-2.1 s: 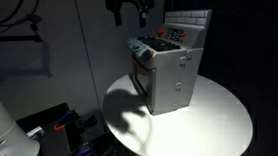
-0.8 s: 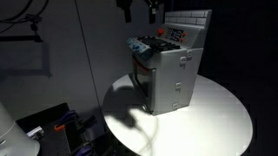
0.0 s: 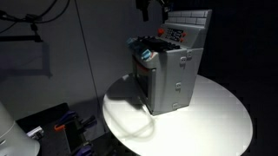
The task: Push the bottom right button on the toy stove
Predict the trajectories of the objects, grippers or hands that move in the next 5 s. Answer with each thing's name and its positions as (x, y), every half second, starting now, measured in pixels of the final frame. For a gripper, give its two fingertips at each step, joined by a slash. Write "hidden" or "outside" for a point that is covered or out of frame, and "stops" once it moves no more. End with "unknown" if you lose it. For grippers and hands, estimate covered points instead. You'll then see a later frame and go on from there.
gripper: (165, 21)/(147, 22) (172, 24)/(155, 26) (175, 28)/(160, 29) (175, 28)/(160, 29) (178, 34)/(163, 34) (182, 36)/(168, 35) (184, 37)/(171, 35) (184, 38)/(173, 36) (185, 41)/(174, 39) (188, 42)/(177, 40) (189, 42)/(178, 40)

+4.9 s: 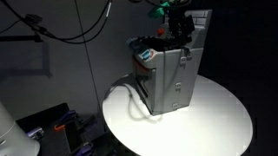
gripper: (189, 42)/(178, 40) (190, 42)/(179, 40) (190, 42)/(180, 40) (190, 43)/(180, 41) (191, 43)/(180, 41) (192, 43)/(181, 41) (192, 43)/(181, 41) (191, 42)/(181, 40) (189, 38)/(178, 37) (190, 38)/(179, 37) (191, 37)/(180, 35)

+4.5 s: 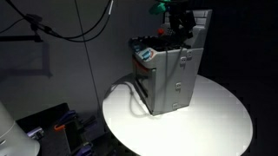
gripper: (190, 38)/(179, 37) (191, 37)/(180, 36) (192, 36)/(181, 35) (193, 36)/(182, 35) (193, 36)/(182, 35) (194, 37)/(183, 36) (194, 37)/(183, 36) (195, 37)/(184, 36) (196, 37)/(185, 36) (195, 35)/(183, 34) (183, 32)/(171, 30)

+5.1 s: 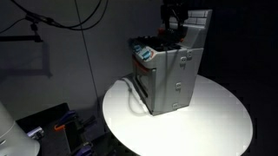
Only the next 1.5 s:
gripper: (180, 31)/(168, 29) (168, 25)/(155, 24) (155, 15)/(142, 14) (138, 3)/(127, 4)

